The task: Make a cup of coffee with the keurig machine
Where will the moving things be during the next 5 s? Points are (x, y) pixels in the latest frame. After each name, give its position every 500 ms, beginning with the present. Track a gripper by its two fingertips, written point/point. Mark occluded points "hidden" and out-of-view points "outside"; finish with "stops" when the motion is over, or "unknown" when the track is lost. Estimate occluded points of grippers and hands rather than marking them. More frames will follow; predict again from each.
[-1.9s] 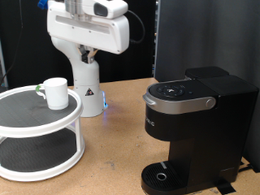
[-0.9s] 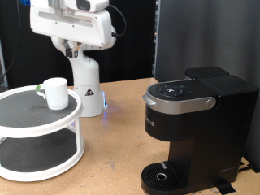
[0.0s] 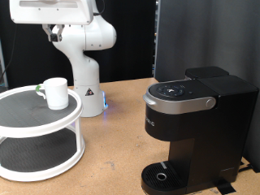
gripper: (60, 48)/(60, 48) (56, 41)/(55, 41) (63, 46)/(62, 46) (62, 49)/(62, 49) (59, 50)/(59, 50) (52, 45)/(52, 45) (39, 35)/(39, 35) (38, 38)/(38, 38) (37, 39)/(37, 39) (37, 43)/(37, 43) (33, 44)/(33, 44)

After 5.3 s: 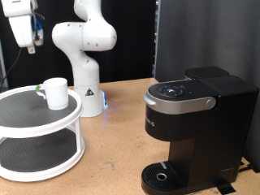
gripper: (31, 46)/(31, 46) (32, 56)/(32, 56) (34, 67)/(34, 67) (34, 72)/(35, 69) (31, 79)/(32, 70) (29, 78)/(32, 72) (37, 81)/(39, 75) (38, 84)/(40, 78) (39, 85)/(41, 79) (38, 89)/(40, 83) (39, 93)/(41, 86)

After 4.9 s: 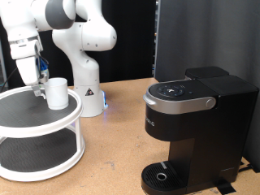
white mug with green-taped handle: (54, 93) (54, 93) (56, 91) (61, 82) (65, 72) (70, 67) (77, 71) (85, 78) (97, 81) (105, 88) (108, 97)
gripper: (39, 93)/(41, 86) (39, 94)/(41, 87) (40, 92)/(41, 90) (41, 92)/(41, 91) (46, 81)/(47, 80) (51, 68)/(51, 67) (57, 66)/(58, 65) (65, 75)/(67, 75) (75, 75)/(76, 74) (86, 80)/(87, 79) (92, 88)/(94, 88)

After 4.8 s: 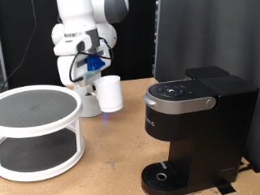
white mug with green-taped handle: (107, 94) (109, 101) (109, 103) (109, 106) (108, 114) (108, 117) (109, 112) (110, 105) (109, 102) (109, 101) (111, 114)
gripper: (91, 85)/(93, 84) (93, 93)/(94, 92) (94, 99)/(95, 98) (94, 100)/(95, 99) (94, 104)/(95, 103) (93, 112)/(94, 111) (94, 113)/(95, 112) (95, 106)/(96, 105) (95, 98)/(96, 97) (94, 96)/(96, 95) (95, 100)/(96, 99)

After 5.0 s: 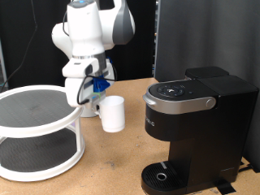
white mug with green-taped handle: (111, 114) (113, 126) (113, 136) (113, 143) (117, 145) (123, 145) (130, 145) (137, 147) (141, 150) (145, 153) (148, 154)
gripper: (95, 100)/(96, 99) (97, 114)/(98, 113) (99, 125)/(100, 124) (98, 133)/(100, 132) (99, 139)/(100, 138) (103, 140)/(105, 139) (111, 139)/(112, 138) (120, 139)/(121, 138) (124, 142)/(125, 141) (129, 146)/(130, 145) (132, 147)/(133, 146)

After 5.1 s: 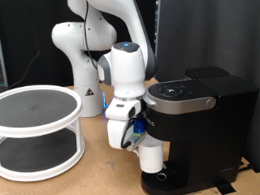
white mug with green-taped handle: (149, 154) (150, 154) (151, 160) (152, 164) stops
gripper: (132, 147)/(133, 146) (135, 148)/(136, 147) (135, 149)/(136, 147) (134, 150)/(138, 146) (131, 154)/(142, 141) (123, 143)/(134, 128) (115, 126)/(128, 112) (113, 117)/(125, 104) (124, 99)/(135, 87) (130, 71)/(142, 61) (129, 51)/(139, 42)

